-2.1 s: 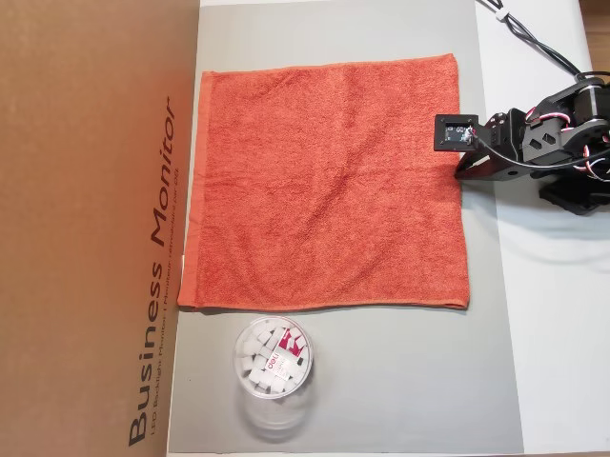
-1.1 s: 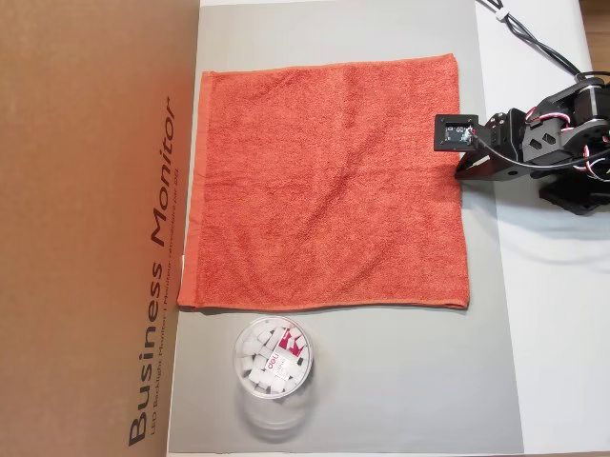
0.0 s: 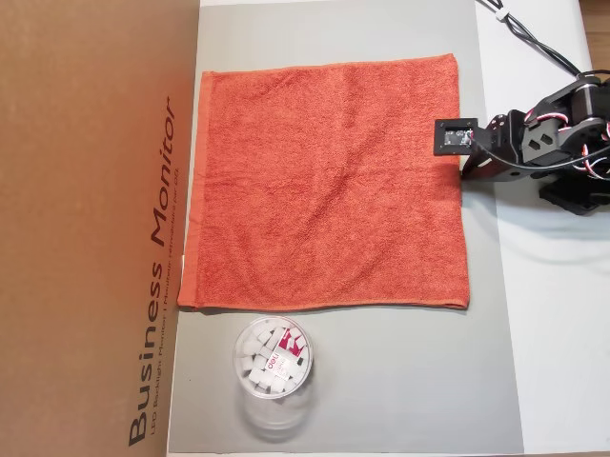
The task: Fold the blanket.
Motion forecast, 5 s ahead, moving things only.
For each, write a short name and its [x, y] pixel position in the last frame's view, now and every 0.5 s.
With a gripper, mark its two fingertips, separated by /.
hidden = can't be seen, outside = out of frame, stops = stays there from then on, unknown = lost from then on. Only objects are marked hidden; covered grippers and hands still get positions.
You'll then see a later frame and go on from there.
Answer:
gripper: [462, 176]/[462, 176] [462, 166]/[462, 166] [451, 147]/[451, 147] [443, 99]/[443, 99] [446, 44]/[446, 44] [463, 18]/[479, 18] [477, 22]/[511, 27] [463, 37]/[497, 37] [445, 54]/[475, 47] [433, 71]/[462, 61] [428, 82]/[457, 70]

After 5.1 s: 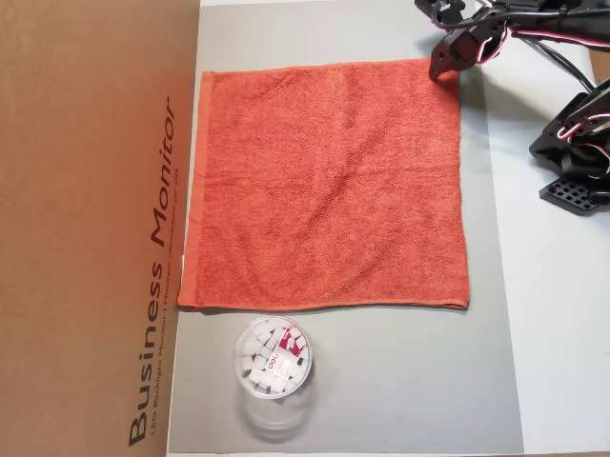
orange towel: [329, 186] [329, 186] [331, 187] [334, 186] [340, 179] [338, 180] [333, 183] [326, 189] [315, 196] [308, 203] [304, 208]
gripper: [427, 83]/[452, 72] [426, 84]/[431, 82] [428, 84]/[428, 84] [445, 70]/[445, 70] [445, 49]/[445, 49] [413, 28]/[413, 28] [393, 43]/[393, 42] [347, 56]/[347, 56] [313, 95]/[313, 95] [283, 147]/[283, 147] [253, 188]/[253, 187]

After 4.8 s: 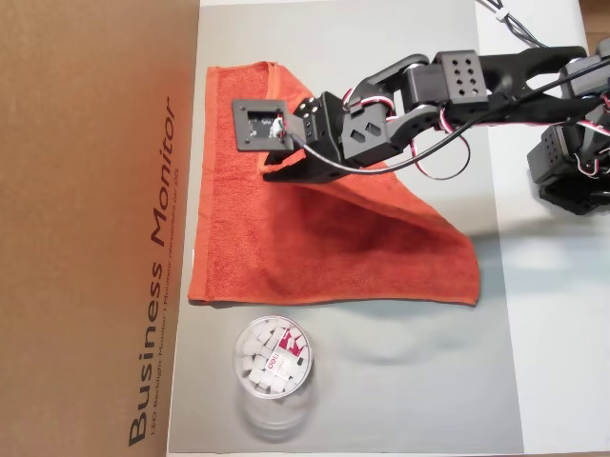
gripper: [264, 173]/[264, 173] [241, 200]/[241, 200] [221, 231]/[221, 230] [225, 270]/[225, 270] [226, 272]/[220, 260] [235, 281]/[227, 269] [252, 265]/[246, 251] [286, 245]/[278, 230] [360, 225]/[350, 213] [425, 250]/[412, 241] [457, 279]/[444, 274]

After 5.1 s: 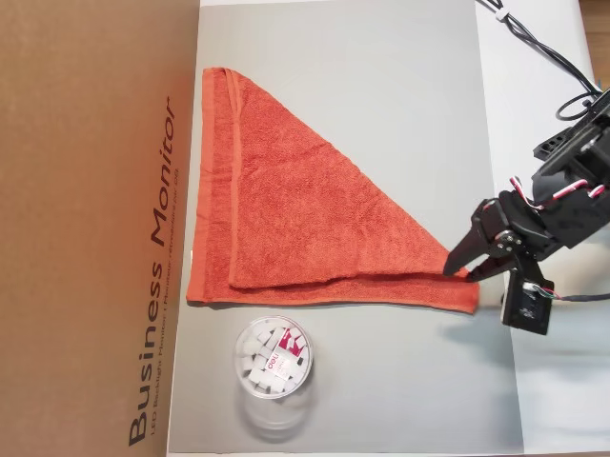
orange towel: [299, 215] [299, 215] [299, 215] [299, 215] [299, 215] [299, 215] [299, 215] [300, 216] [301, 217] [312, 224] [320, 228]
gripper: [462, 282]/[448, 278] [475, 284]/[451, 280] [506, 269]/[478, 264] [507, 267]/[480, 263] [491, 284]/[464, 279] [483, 292]/[457, 288] [481, 301]/[461, 299] [478, 304]/[463, 303] [477, 306]/[477, 306] [498, 317]/[497, 317] [504, 328]/[503, 328]

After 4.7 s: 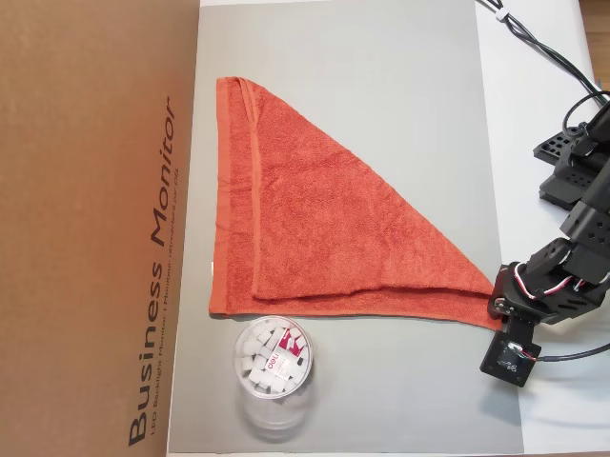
orange towel: [319, 228] [320, 228] [312, 222] [303, 216] [295, 207] [288, 197] [282, 185] [278, 171] [278, 179] [278, 186] [278, 186]
gripper: [501, 322]/[501, 322] [504, 325]/[503, 325] [478, 316]/[478, 316] [416, 267]/[416, 267] [366, 186]/[366, 186] [304, 120]/[304, 120] [254, 73]/[254, 73] [237, 26]/[237, 26] [236, 10]/[236, 10] [252, 53]/[253, 50] [264, 62]/[270, 45]

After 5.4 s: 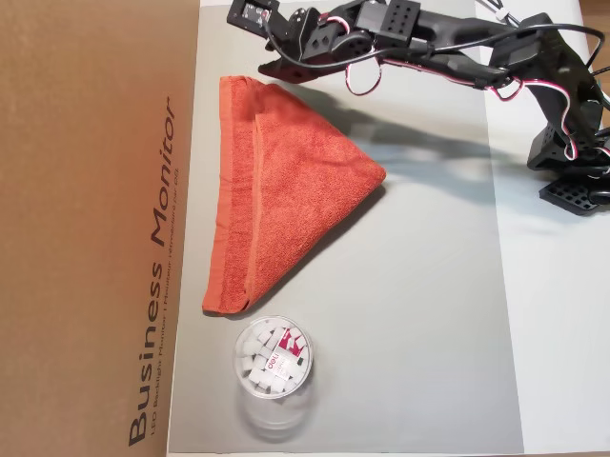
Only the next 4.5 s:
orange towel: [278, 186] [278, 186] [279, 186] [280, 196] [284, 205] [291, 200] [293, 188] [298, 188] stops
gripper: [256, 67]/[262, 51] [255, 100]/[259, 84] [266, 120]/[272, 105] [265, 130]/[267, 122] [265, 129]/[266, 127] [285, 115]/[286, 114] [288, 93]/[288, 92] [299, 103]/[302, 96] [303, 102]/[307, 92] [312, 104]/[313, 103]

